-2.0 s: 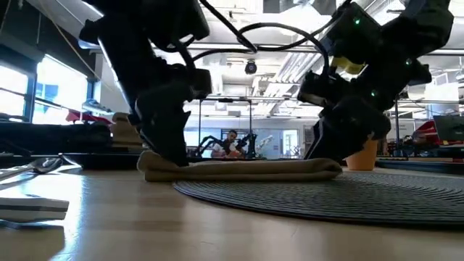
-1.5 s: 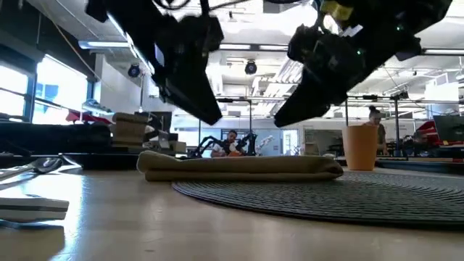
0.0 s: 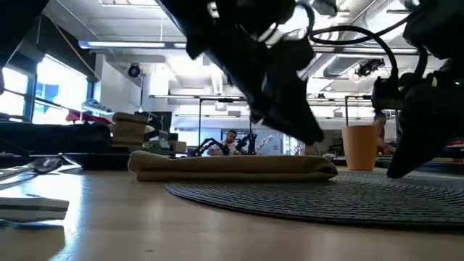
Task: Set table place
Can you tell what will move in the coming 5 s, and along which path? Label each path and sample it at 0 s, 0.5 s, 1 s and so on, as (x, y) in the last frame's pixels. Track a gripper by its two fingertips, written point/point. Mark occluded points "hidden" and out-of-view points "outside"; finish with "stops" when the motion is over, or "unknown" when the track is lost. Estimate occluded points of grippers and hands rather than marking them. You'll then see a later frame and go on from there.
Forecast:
folded tan cloth napkin: (233, 167) (219, 166) (205, 165) (197, 164) (189, 164) (162, 165) (122, 168) (97, 170) stops
round grey woven placemat: (334, 196) (333, 193) (331, 190) (330, 188) (329, 188) (329, 188) (333, 190) (337, 191) stops
left gripper: (322, 138)/(312, 144) (293, 132)/(283, 135) (264, 125)/(254, 125) (232, 137)/(223, 136) (203, 162)/(195, 162) (185, 163)/(175, 163) (161, 163)/(143, 163) (153, 148)/(133, 148) (128, 126)/(116, 127) outside outside
right gripper: (387, 173)/(394, 178) (389, 174)/(396, 179) (391, 174)/(399, 179) (392, 175)/(401, 180) (392, 175)/(400, 180) (393, 175)/(402, 179) (398, 175)/(408, 180) (404, 173)/(413, 178) (405, 170)/(413, 175) (403, 168)/(410, 174) (401, 167)/(408, 172)

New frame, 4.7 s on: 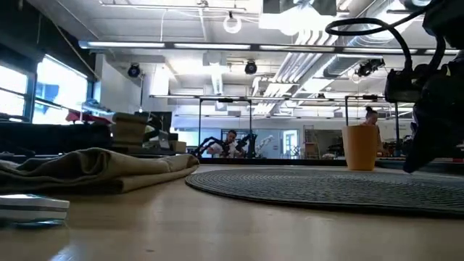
right gripper: (402, 168)/(410, 173) (400, 167)/(407, 172) (399, 166)/(405, 171) (392, 146)/(399, 151) (351, 81)/(357, 86) (288, 18)/(293, 21) (265, 0)/(271, 0) outside outside (286, 0)/(292, 0) (283, 0)/(289, 0)

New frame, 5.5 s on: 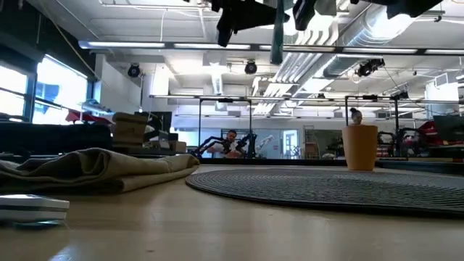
fork with teal patterned handle: (279, 22) (249, 15) (178, 45) (129, 107) (109, 146) (102, 158) hidden hidden hidden (96, 167) (98, 167)
left gripper: (289, 17)/(283, 0) (272, 6)/(269, 1) (207, 45)/(201, 50) (157, 111)/(150, 119) (141, 149)/(132, 153) (137, 160)/(120, 161) (125, 159)/(101, 162) (124, 125)/(105, 136) (133, 136)/(122, 143) (155, 166)/(143, 166) (173, 167)/(162, 166)
right gripper: (280, 0)/(287, 0) (296, 0)/(307, 0) (322, 17)/(322, 27) (328, 36)/(323, 51) (324, 44)/(320, 57) (322, 46)/(319, 60) (325, 44)/(321, 59) (328, 42)/(324, 57) (330, 44)/(325, 59) (332, 48)/(327, 62) (332, 52)/(327, 65)

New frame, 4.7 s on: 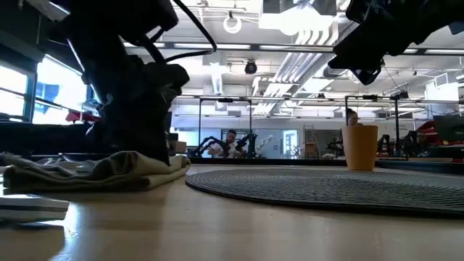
spoon with teal patterned handle: (25, 169) (25, 169) (25, 169) (25, 169) (25, 169) (25, 169) (25, 169) (25, 168) (39, 151) (126, 86) (252, 71)
left gripper: (170, 167)/(159, 165) (175, 167)/(165, 166) (180, 168)/(170, 166) (173, 156)/(164, 156) (148, 126)/(139, 130) (116, 125)/(104, 130) (81, 143)/(63, 147) (45, 162)/(22, 164) (41, 154)/(24, 157) (144, 83)/(135, 89) (267, 62)/(261, 69)
right gripper: (333, 49)/(328, 64) (331, 53)/(326, 66) (329, 57)/(325, 69) (328, 59)/(324, 70) (328, 58)/(324, 70) (329, 61)/(326, 74) (330, 67)/(328, 81) (331, 72)/(330, 87) (338, 72)/(336, 90) (339, 39)/(333, 52) outside

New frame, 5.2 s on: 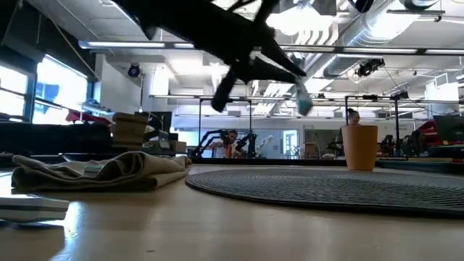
spoon with teal patterned handle: (301, 86) (325, 92) (324, 80) (323, 69) (333, 66) (360, 76) (412, 105) (417, 127) (422, 150) (425, 168) (424, 170)
left gripper: (306, 75)/(301, 82) (329, 80)/(321, 86) (325, 68)/(320, 74) (321, 55)/(318, 62) (323, 56)/(317, 65) (311, 63)/(303, 73) (279, 80)/(269, 87) (293, 105)/(282, 112) (307, 131)/(296, 138) (318, 151)/(307, 158) (319, 150)/(308, 156)
right gripper: outside (335, 10)/(333, 19) (326, 33)/(323, 51) (316, 55)/(313, 83) (321, 61)/(320, 77) (348, 77)/(350, 86) (407, 109)/(415, 120) (415, 134)/(427, 142) (422, 159)/(438, 165) (426, 178)/(445, 182) (417, 171)/(436, 176)

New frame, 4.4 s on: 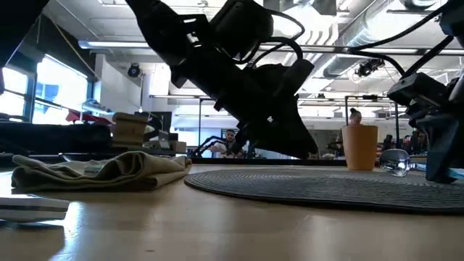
round grey woven placemat: (338, 189) (343, 190) (348, 190) (351, 191) (348, 192) stops
left gripper: (318, 152)/(307, 158) (319, 150)/(308, 157) (320, 148)/(309, 155) (320, 147)/(310, 154) (320, 147)/(310, 154) (332, 84)/(324, 95) (348, 0)/(342, 17) outside outside outside outside
right gripper: (428, 179)/(447, 183) (419, 172)/(438, 177) (410, 166)/(428, 171) (401, 167)/(413, 171) (404, 163)/(412, 168) outside outside outside outside outside outside

